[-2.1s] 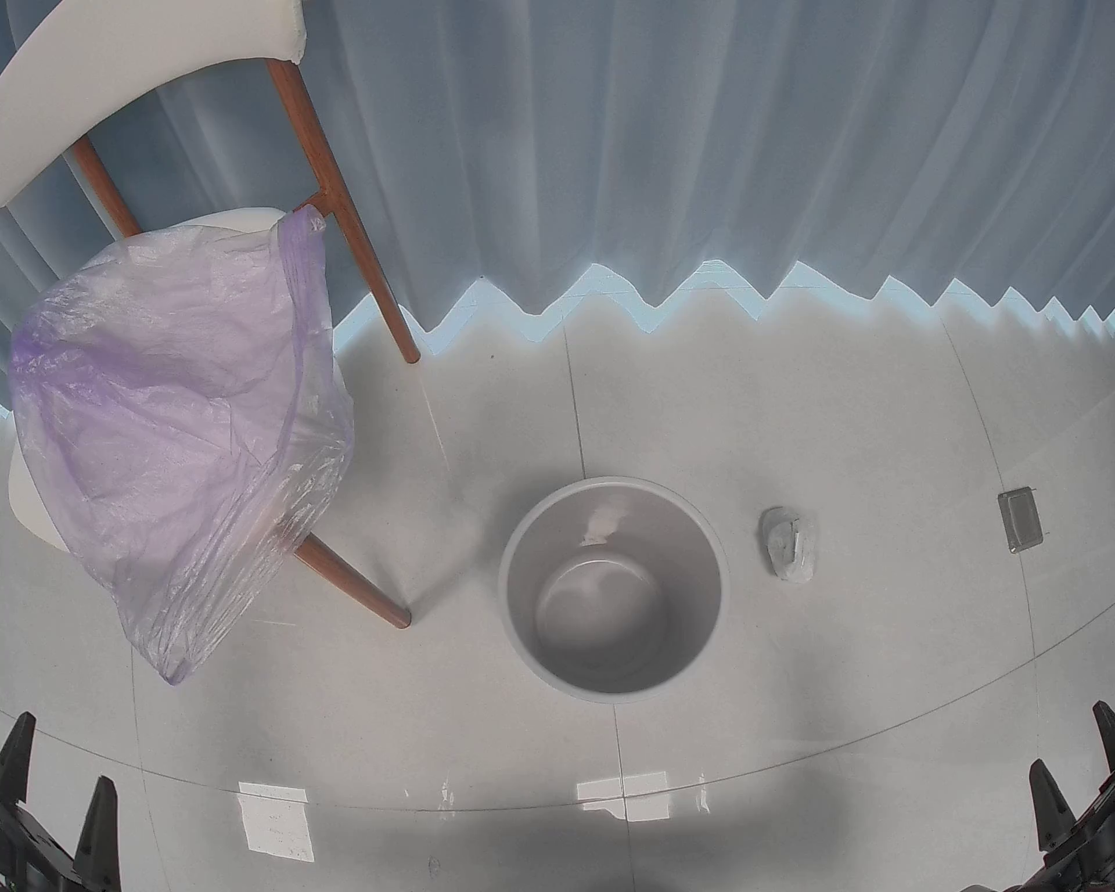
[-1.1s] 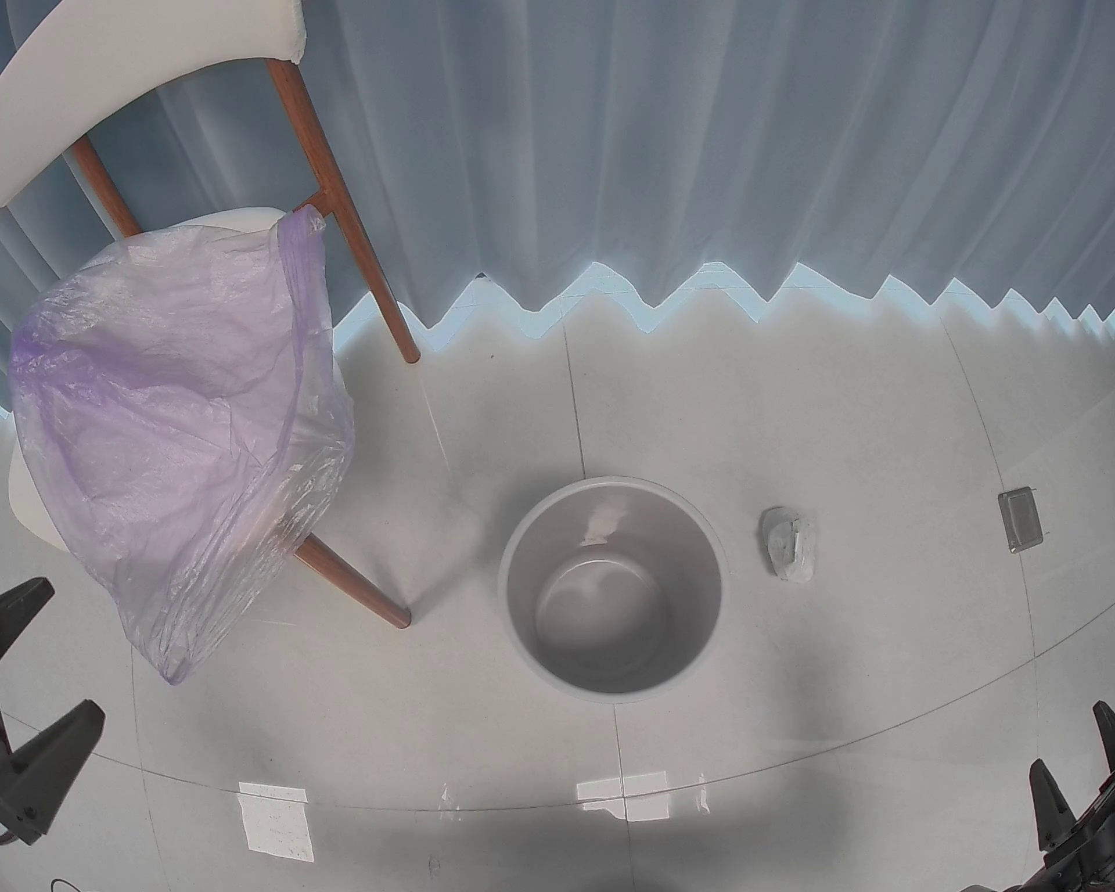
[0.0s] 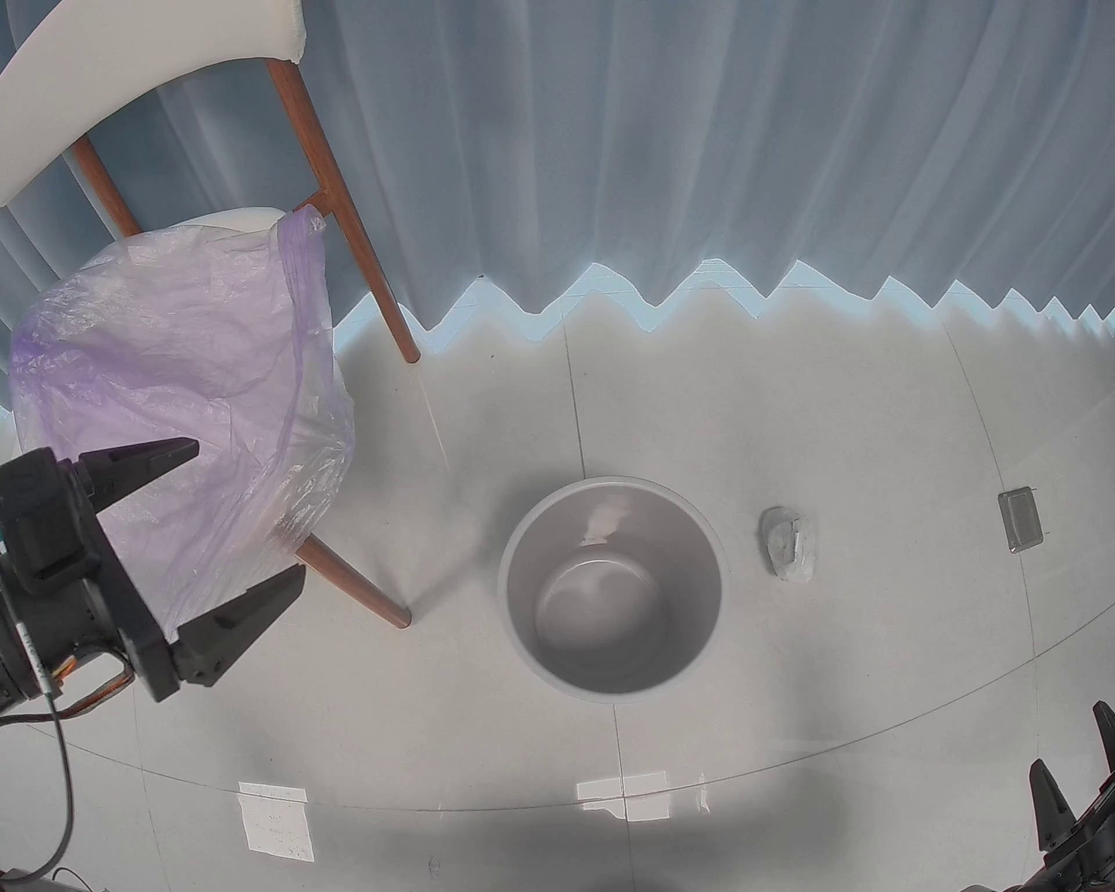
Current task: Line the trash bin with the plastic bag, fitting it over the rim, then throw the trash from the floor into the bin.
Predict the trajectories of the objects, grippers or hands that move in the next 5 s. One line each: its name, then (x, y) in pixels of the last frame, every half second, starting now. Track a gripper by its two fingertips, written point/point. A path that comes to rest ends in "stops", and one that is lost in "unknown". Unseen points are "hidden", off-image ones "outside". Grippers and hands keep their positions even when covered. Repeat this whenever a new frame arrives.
purple plastic bag: (183, 425) (183, 425) (183, 425) (183, 425) (183, 425) (183, 425) (179, 423) (168, 419) (170, 417) (226, 427) (262, 447)
robot's left gripper: (197, 449)/(298, 571) (206, 414)/(313, 535) (249, 432)/(348, 546) (253, 481)/(337, 583) (254, 400)/(341, 495) (259, 398)/(329, 482) (281, 462)/(285, 467) (251, 407)/(255, 412) (250, 397)/(256, 401) (349, 433)/(355, 437) (401, 499)/(407, 504)

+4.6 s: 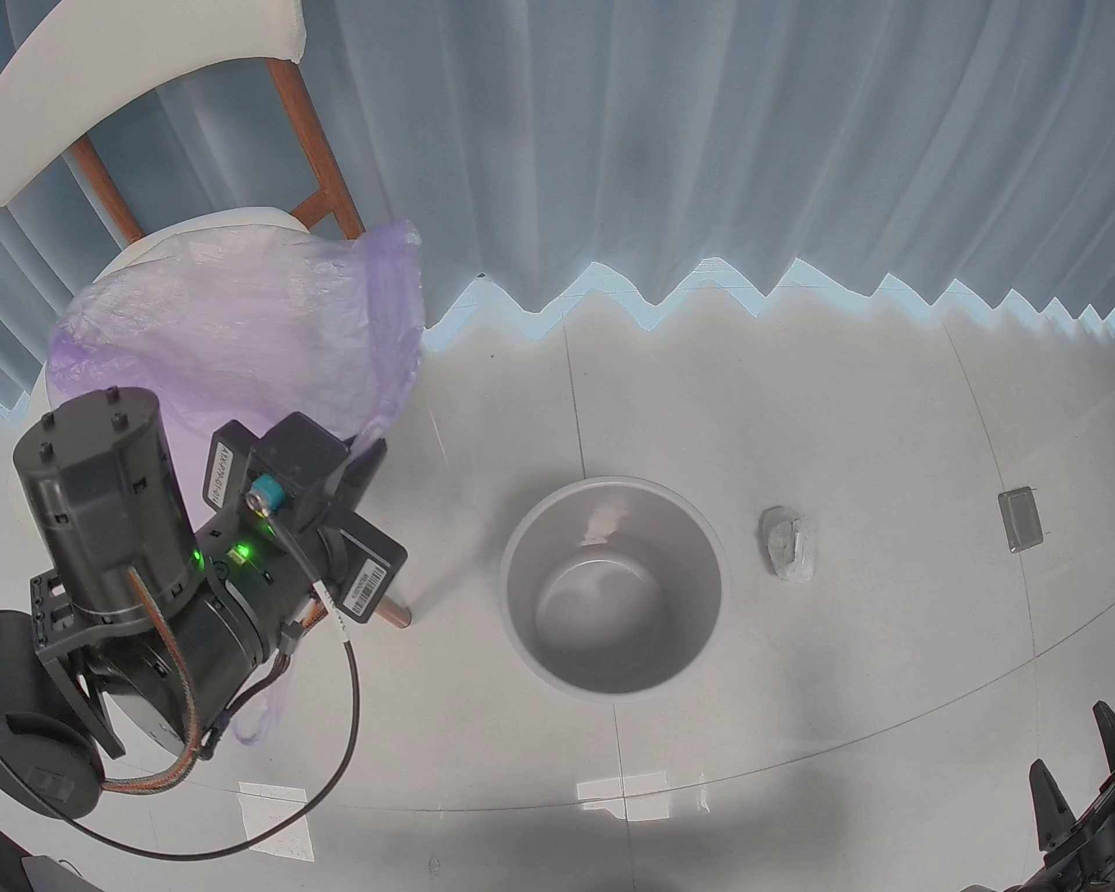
purple plastic bag: (237, 429) (268, 451) (300, 474) (398, 502) (506, 493) (604, 564) (615, 618) (579, 598) (539, 568) (550, 567) (580, 605)
robot's left gripper: (372, 446)/(378, 450) (408, 504)/(414, 508) (433, 519)/(439, 521) (566, 309)/(575, 306) (673, 478)/(682, 484) (791, 511)/(802, 517) (710, 536)/(716, 541) (572, 502)/(574, 505) (562, 400)/(564, 402) (604, 492)/(607, 495) (647, 552)/(650, 555)

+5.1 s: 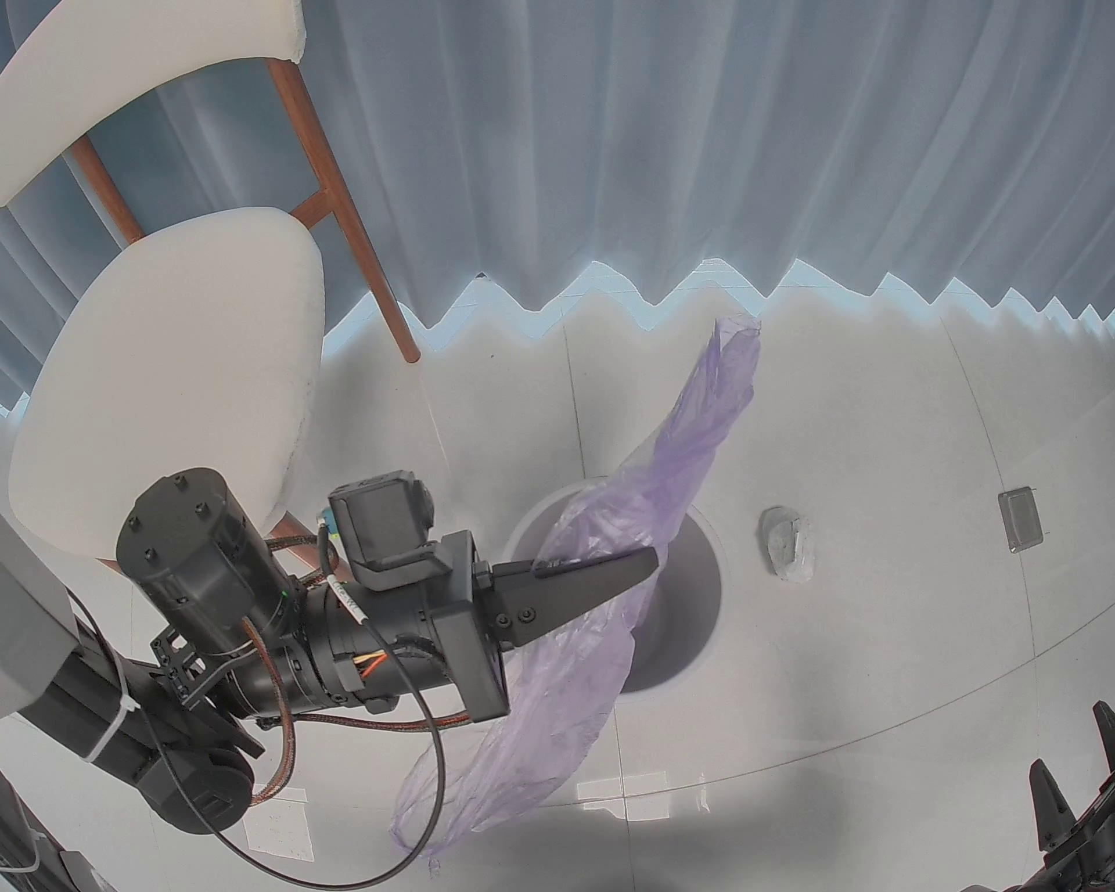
purple plastic bag: (585, 611) (589, 629) (605, 632) (622, 636) (601, 640) (590, 646) (613, 658) stops
robot's left gripper: (646, 556)/(649, 559) (636, 588)/(639, 591) (626, 613)/(630, 616) (612, 587)/(616, 590) (567, 560)/(571, 565) (533, 664)/(535, 671) (575, 680)/(579, 686) (577, 671)/(580, 677) (594, 642)/(598, 648) (609, 660)/(612, 666) (611, 670)/(614, 676)
robot's right gripper: (1033, 770)/(1091, 713) (1033, 770)/(1091, 713) (1033, 770)/(1091, 713) (1033, 770)/(1091, 713) (1033, 770)/(1091, 713) (1033, 770)/(1092, 712) (1034, 768)/(1093, 712) (1099, 703)/outside (1041, 585)/(1046, 588) (852, 553)/(892, 585) (723, 557)/(790, 595)

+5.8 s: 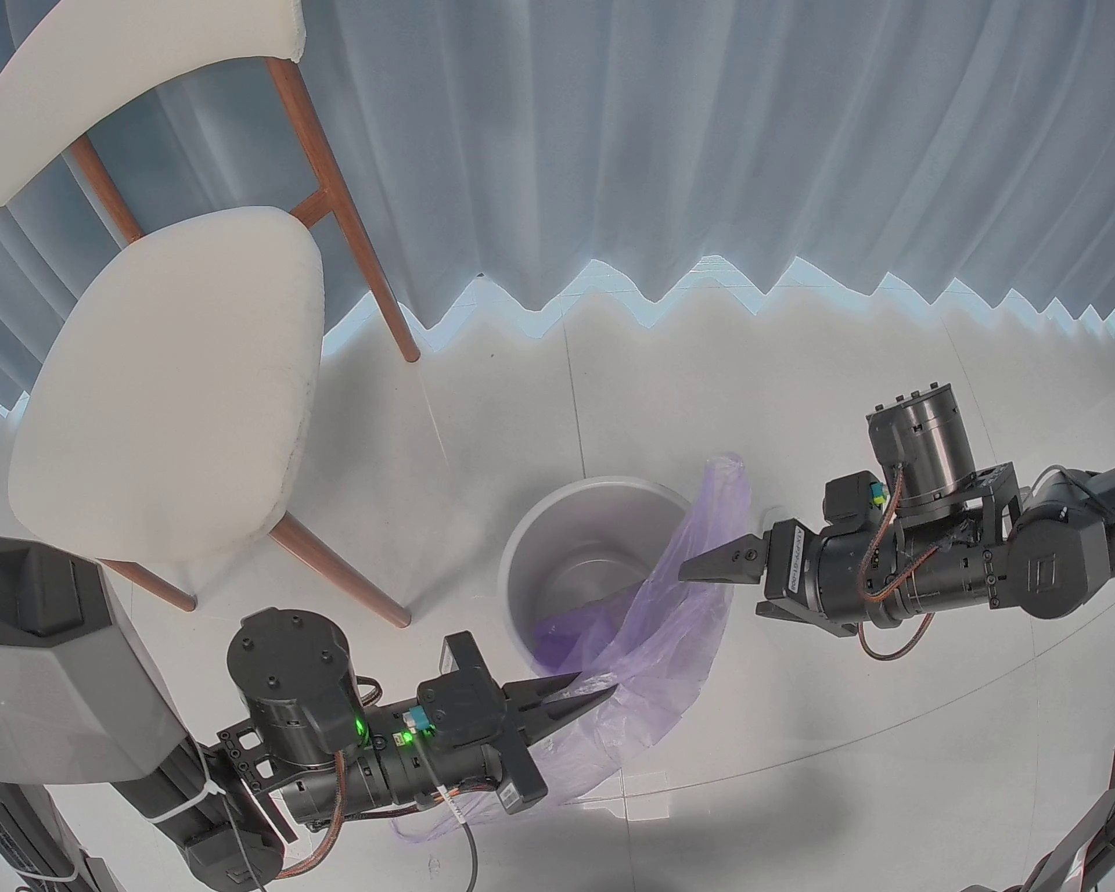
purple plastic bag: (624, 666) (631, 659) (620, 652) (610, 646) (599, 641) (596, 639) (599, 624) (603, 602) (606, 580) (610, 557) (603, 558)
robot's left gripper: (607, 677)/(610, 683) (605, 667)/(608, 673) (592, 643)/(596, 648) (580, 634)/(584, 639) (576, 614)/(580, 619) (574, 603)/(578, 609) (568, 594)/(573, 599) (623, 452)/(628, 456) (596, 453)/(600, 456) (585, 458)/(682, 532) (483, 410)/(588, 477)
robot's right gripper: (684, 582)/(759, 618) (713, 598)/(785, 632) (741, 549)/(809, 591) (764, 546)/(829, 590) (754, 555)/(820, 597) (764, 548)/(781, 560) (730, 481)/(734, 484) (707, 449)/(711, 452) (680, 399)/(683, 401) (718, 388)/(721, 391) (749, 392)/(751, 394)

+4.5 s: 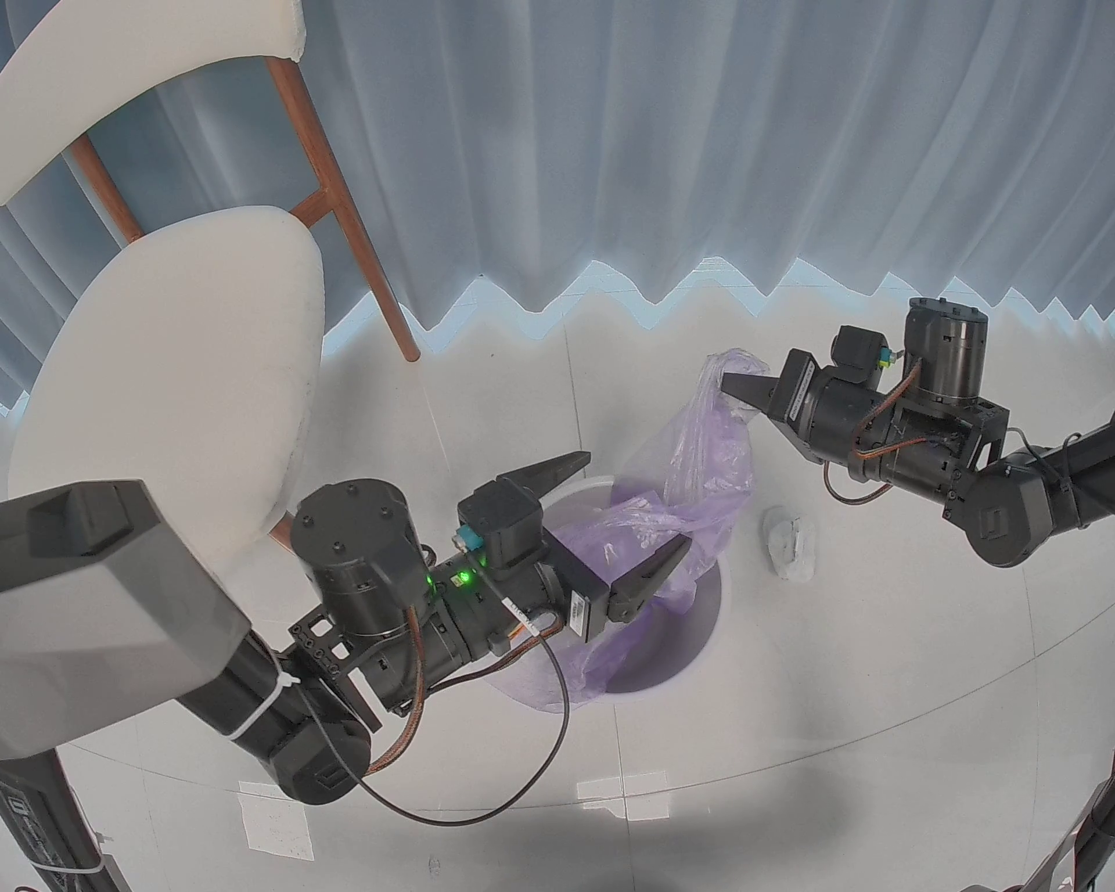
robot's left gripper: (585, 458)/(682, 532) (483, 410)/(588, 477) (416, 428)/(507, 492) (446, 472)/(536, 545) (535, 560)/(621, 653) (553, 580)/(638, 677) (447, 447)/(537, 514) (425, 431)/(510, 480) (468, 508)/(549, 571) (488, 553)/(565, 617) (474, 523)/(541, 544)
robot's right gripper: (718, 388)/(721, 391) (749, 392)/(751, 394) (751, 392)/(753, 394) (749, 398)/(752, 400) (749, 401)/(751, 403) (747, 405)/(750, 407) stops

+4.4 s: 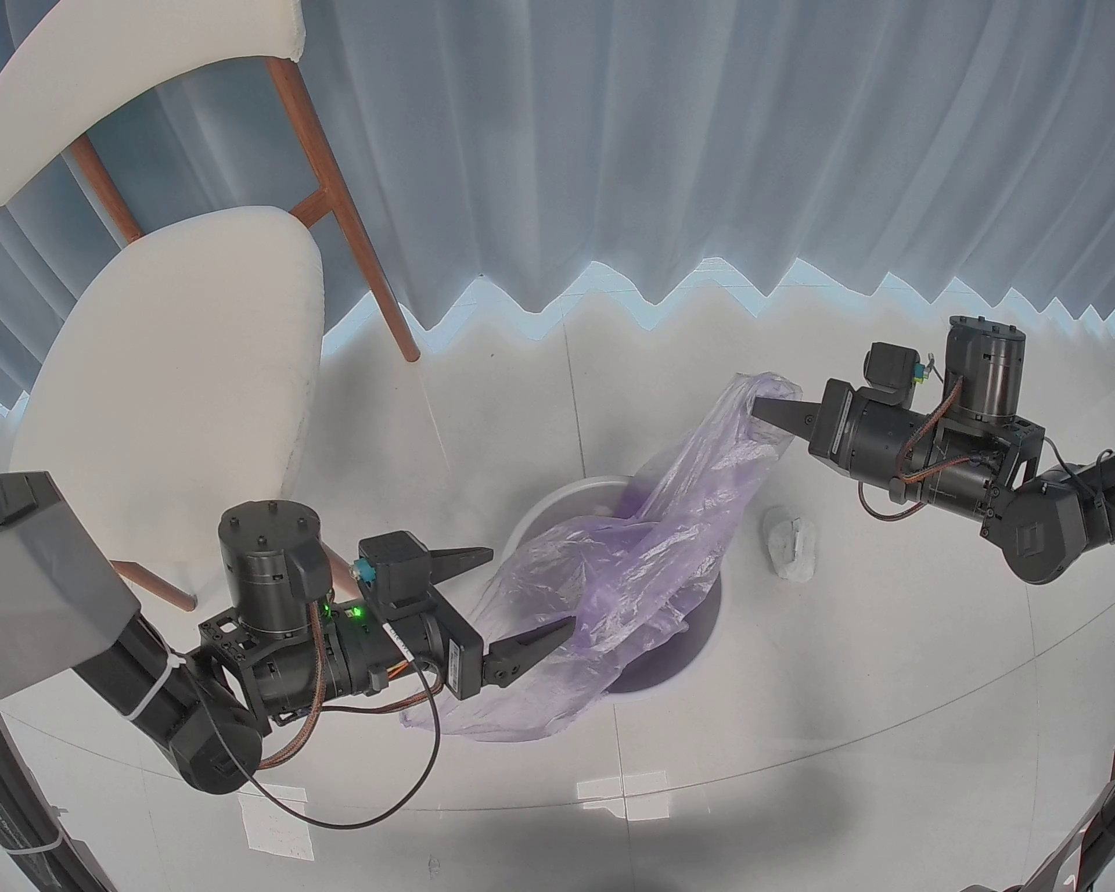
purple plastic bag: (613, 571) (609, 570) (605, 569) (606, 570) (626, 573) (646, 577) (659, 581) (667, 580) (652, 550) (627, 492) (598, 485)
robot's left gripper: (490, 555)/(569, 621) (485, 532)/(554, 560) (457, 523)/(522, 538) (472, 567)/(534, 587) (490, 609)/(549, 632) (515, 661)/(562, 699) (535, 695)/(582, 735) (554, 717)/(586, 743) (572, 675)/(574, 676) (526, 478)/(529, 478) (482, 441)/(486, 441)
robot's right gripper: (746, 413)/(748, 415) (746, 412)/(749, 414) (746, 412)/(748, 414) (748, 409)/(750, 411) (770, 383)/(773, 385) (782, 370)/(784, 372) (782, 369)/(785, 371) (783, 367)/(786, 369) (784, 357)/(787, 359) (788, 298)/(790, 300) (763, 321)/(765, 324)

